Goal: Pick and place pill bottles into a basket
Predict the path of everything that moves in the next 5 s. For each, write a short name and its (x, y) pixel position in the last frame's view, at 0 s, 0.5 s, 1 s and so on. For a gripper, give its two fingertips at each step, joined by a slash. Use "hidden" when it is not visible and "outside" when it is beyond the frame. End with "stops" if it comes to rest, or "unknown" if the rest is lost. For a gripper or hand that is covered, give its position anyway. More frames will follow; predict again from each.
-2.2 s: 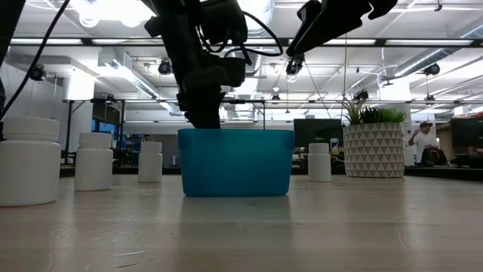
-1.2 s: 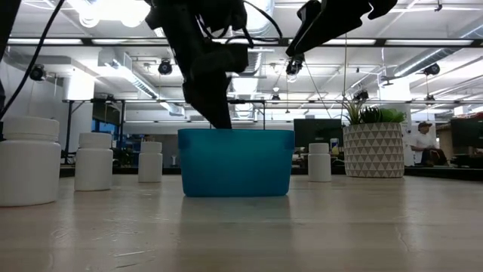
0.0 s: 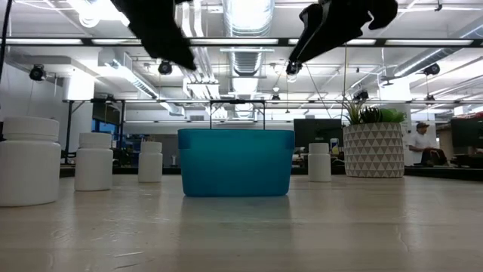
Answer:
white pill bottle: (319, 162) (319, 162) (319, 162) (319, 162) (319, 162) (319, 162) (319, 162) (319, 162) (319, 162) (321, 162) (311, 136)
robot's left gripper: (195, 64)/(193, 54) (211, 4)/outside (206, 8)/outside stops
robot's right gripper: (299, 60)/(291, 61) (298, 88)/(294, 84) (313, 84)/(309, 83) (325, 105)/(315, 105) (328, 125)/(316, 125) (325, 144)/(313, 143) (318, 151)/(306, 151) (318, 148)/(308, 148) (319, 149)/(310, 149) (320, 148)/(312, 148) (313, 123)/(306, 125)

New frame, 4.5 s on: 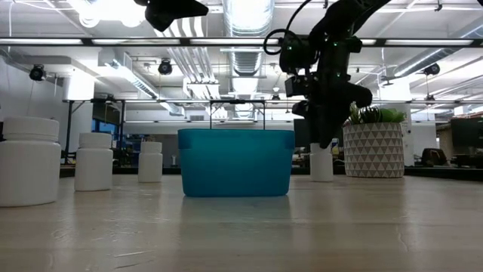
blue plastic basket: (236, 162) (236, 162) (236, 162) (236, 162) (236, 162) (244, 162) (257, 162) (264, 162) stops
white pill bottle: (321, 162) (311, 136) (298, 111) (284, 104) (271, 105) (265, 111) (264, 124) (263, 138) (262, 147) hidden hidden
robot's right gripper: (320, 148)/(312, 148) (313, 123)/(306, 125) (302, 89)/(292, 92) (290, 87)/(280, 89) (276, 76)/(266, 79) (265, 106)/(254, 108) (267, 107)/(255, 109) (271, 122)/(258, 123) (272, 135)/(259, 135) (273, 143)/(261, 143) (279, 147)/(261, 146)

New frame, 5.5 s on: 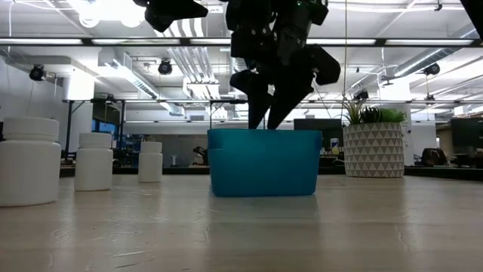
robot's left gripper: (206, 10)/outside (195, 20)/(192, 7) (177, 23)/(174, 9) (170, 3)/outside (171, 1)/outside (163, 7)/outside (143, 3)/outside (88, 82)/(36, 55) (73, 107)/(15, 84) (57, 119)/outside (54, 129)/outside
robot's right gripper: (269, 128)/(252, 128) (277, 99)/(261, 102) (284, 87)/(268, 93) (281, 93)/(265, 98) (275, 38)/(266, 43) (281, 43)/(274, 46) (284, 49)/(276, 51) (285, 51)/(277, 53) stops

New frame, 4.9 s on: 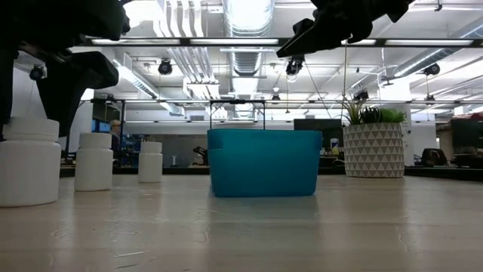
white pill bottle: (29, 162) (29, 162) (29, 162) (32, 155) (38, 137) (44, 119) (93, 105) (153, 91) (212, 78) (224, 102) (235, 126)
robot's left gripper: (53, 126)/outside (53, 140)/outside (53, 153)/outside (54, 148)/outside (44, 142)/(8, 134) (64, 109)/(33, 99) (132, 80)/(113, 72) (195, 67)/(186, 62) (224, 69)/(217, 64) (245, 100)/(240, 97) (252, 108)/(247, 106)
robot's right gripper: (285, 52)/(277, 54) (285, 52)/(277, 54) (285, 52)/(277, 54) (285, 52)/(277, 54) (285, 52)/(277, 54) (285, 52)/(277, 54) (294, 37)/(287, 41) (304, 33)/(297, 37) (307, 30)/(300, 34) (309, 34)/(302, 38) (309, 34)/(303, 38)

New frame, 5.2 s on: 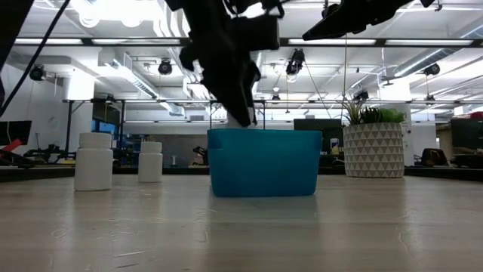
robot's left gripper: (250, 123)/(245, 122) (252, 135)/(247, 135) (241, 151)/(236, 152) (249, 150)/(244, 151) (257, 125)/(253, 124) (248, 62)/(245, 54) (191, 63)/(186, 55) (140, 76)/(125, 67) (113, 105)/(82, 96) (109, 126)/(77, 120) (108, 141)/(74, 137)

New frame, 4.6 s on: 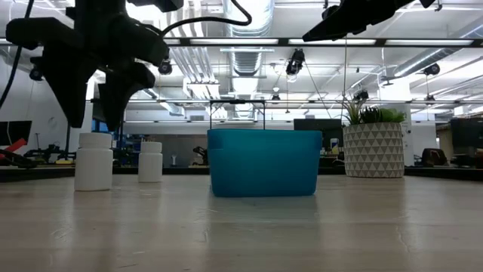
white pill bottle: (94, 162) (94, 162) (92, 162) (83, 162) (78, 162) (78, 162) (76, 162) (80, 161) (139, 125) (181, 86) (200, 88)
robot's left gripper: (109, 128)/(76, 123) (108, 142)/(74, 140) (112, 149)/(81, 147) (99, 149)/(82, 148) (100, 150)/(74, 148) (89, 152)/(61, 150) (86, 152)/(66, 150) (92, 146)/(75, 144) (147, 112)/(133, 106) (188, 73)/(176, 63) (212, 63)/(203, 53)

